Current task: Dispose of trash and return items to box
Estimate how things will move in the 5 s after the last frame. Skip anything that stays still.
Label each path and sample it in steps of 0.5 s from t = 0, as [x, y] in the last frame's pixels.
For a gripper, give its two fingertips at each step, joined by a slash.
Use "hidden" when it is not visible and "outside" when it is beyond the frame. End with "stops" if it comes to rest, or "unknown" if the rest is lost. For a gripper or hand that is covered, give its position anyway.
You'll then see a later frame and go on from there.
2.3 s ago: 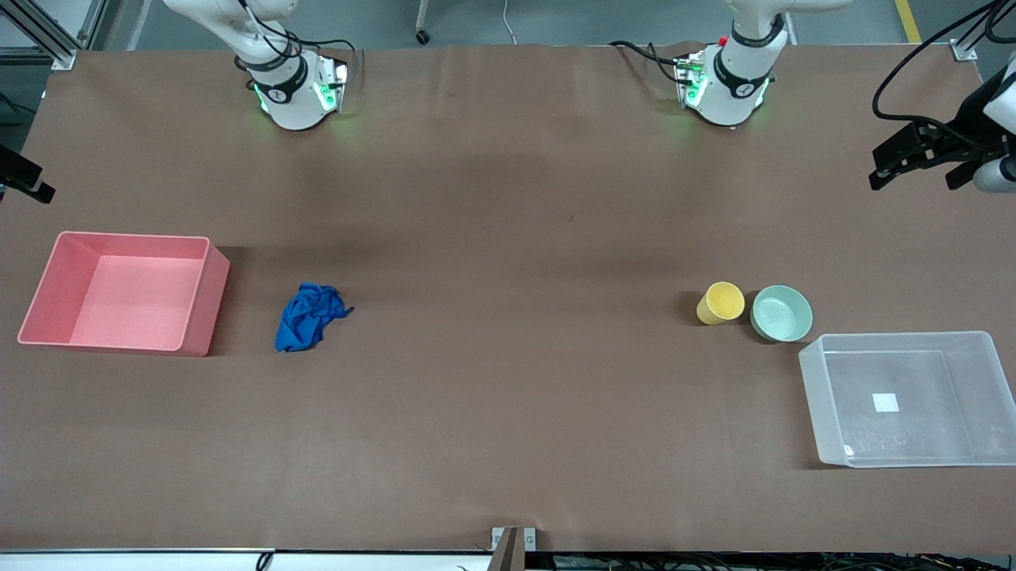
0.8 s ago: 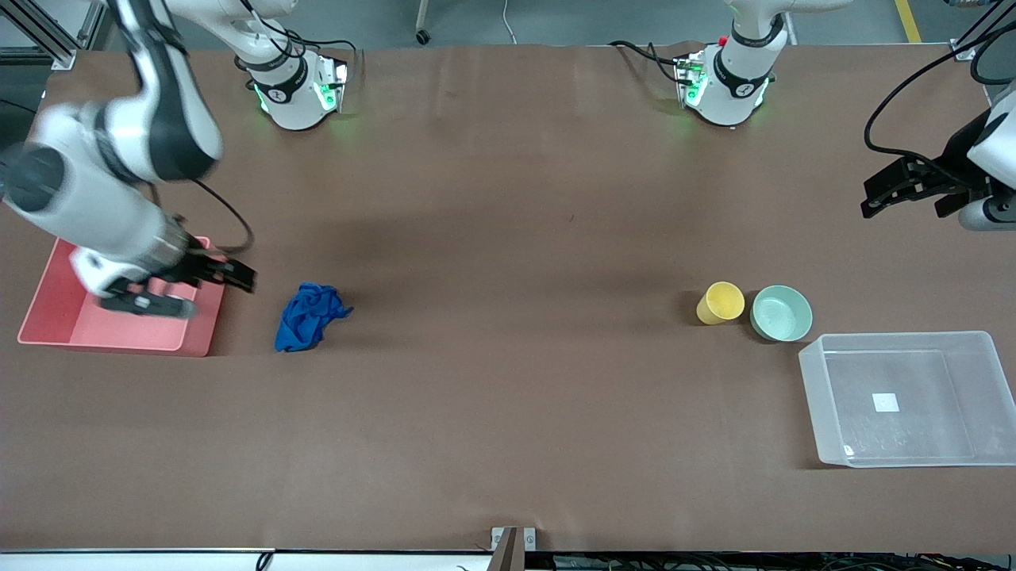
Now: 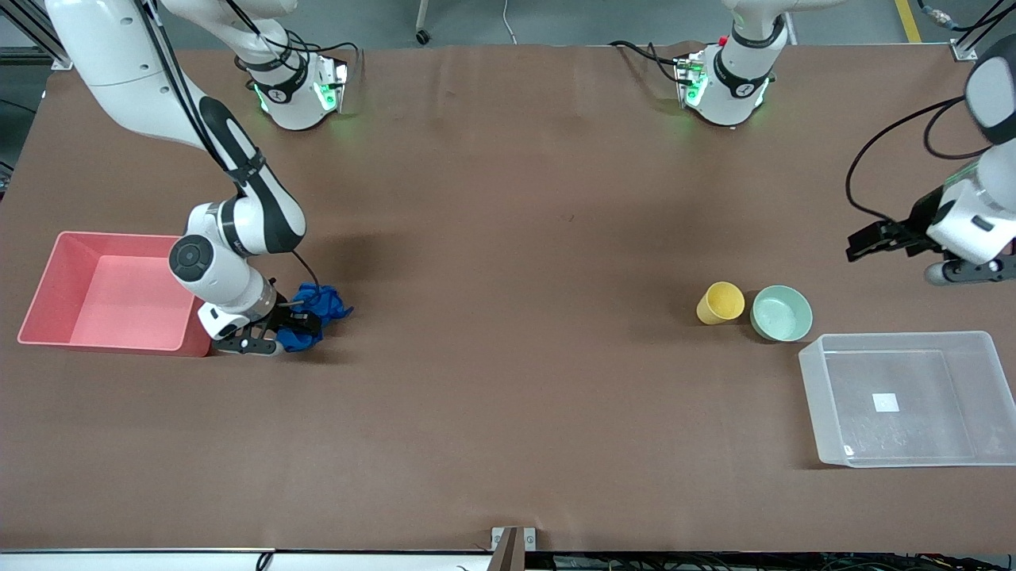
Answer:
crumpled blue cloth: [311, 316] [301, 314] [237, 303] [173, 293] [119, 285] [133, 295] [146, 305] stops
mint green bowl: [781, 312] [781, 312] [781, 312] [781, 312] [784, 312] [805, 310] [827, 308] [865, 362] [880, 394] stops
robot's left gripper: [851, 257]/[905, 252] [813, 285]/[859, 280] [797, 306]/[838, 300] [787, 321]/[823, 315] [793, 319]/[806, 317] [808, 314]/[809, 314] [850, 308]/[852, 308] [888, 373]/[890, 373] [910, 402]/[913, 402] [903, 404]/[906, 404] [912, 406]/[950, 408]
robot's right gripper: [281, 330]/[316, 332] [297, 329]/[305, 330] [218, 298]/[225, 299] [69, 282]/[76, 282] [111, 299]/[117, 298] [107, 304]/[136, 302] [51, 268]/[101, 268] [8, 209]/[71, 214] outside/[11, 178] outside/[25, 185] outside/[31, 188]

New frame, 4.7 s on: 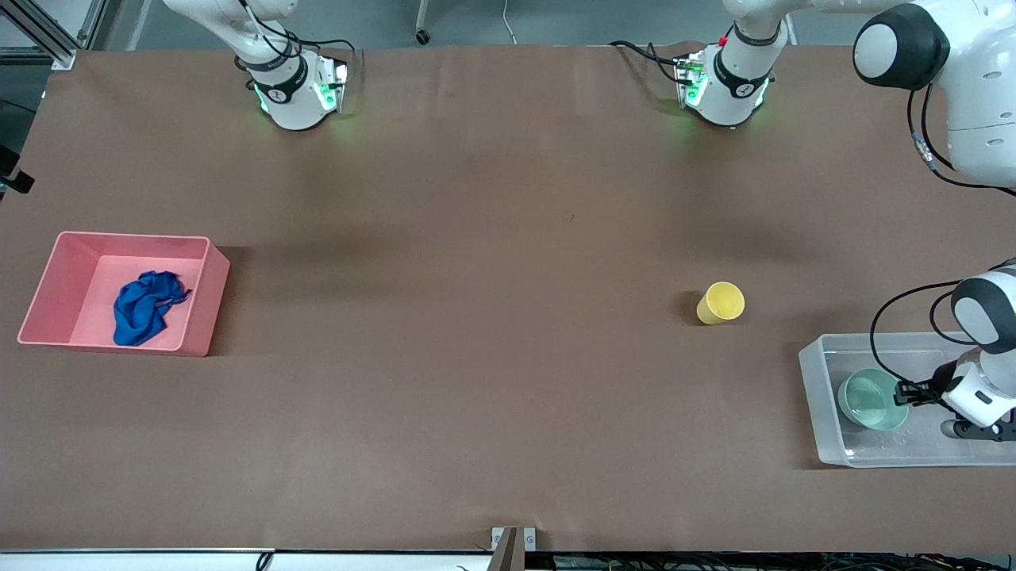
yellow cup: [721, 303] [721, 303] [721, 303] [721, 303] [721, 303] [721, 303] [723, 304] [751, 320] [875, 363] [894, 377] [889, 385]
robot's left gripper: [899, 402]/[913, 403] [925, 396]/[968, 399] [863, 343]/[908, 347] [796, 304]/[837, 308] [740, 302]/[776, 304] [720, 305]/[752, 308] [725, 306]/[732, 306] [760, 326]/[761, 326] [897, 368]/[899, 368] [907, 380]/[909, 379] [910, 390]/[922, 388]

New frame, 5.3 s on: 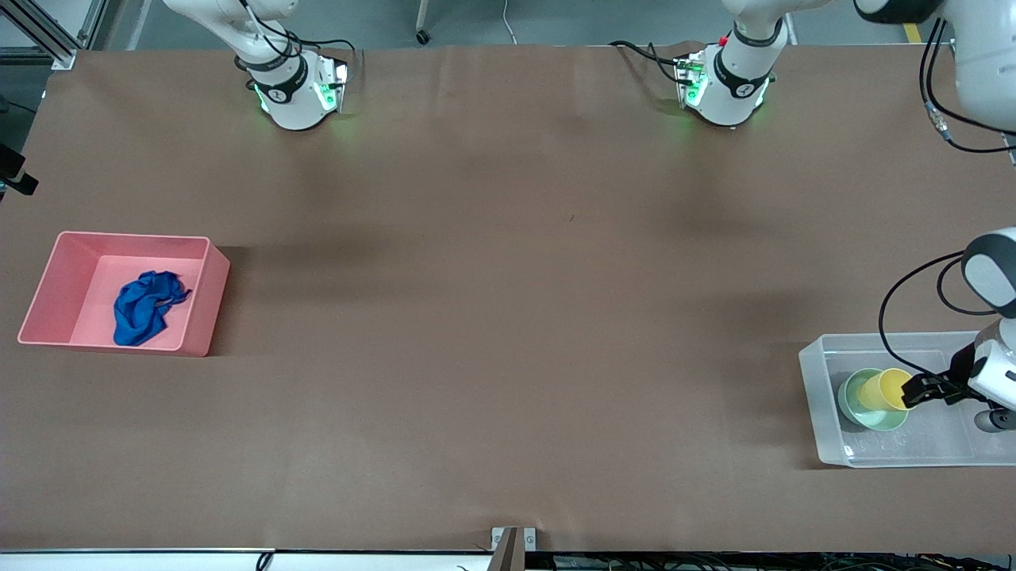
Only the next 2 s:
robot's left gripper: [909, 404]/[944, 400] [904, 345]/[968, 348] [906, 229]/[978, 237] [903, 180]/[976, 186] [879, 179]/[950, 186]

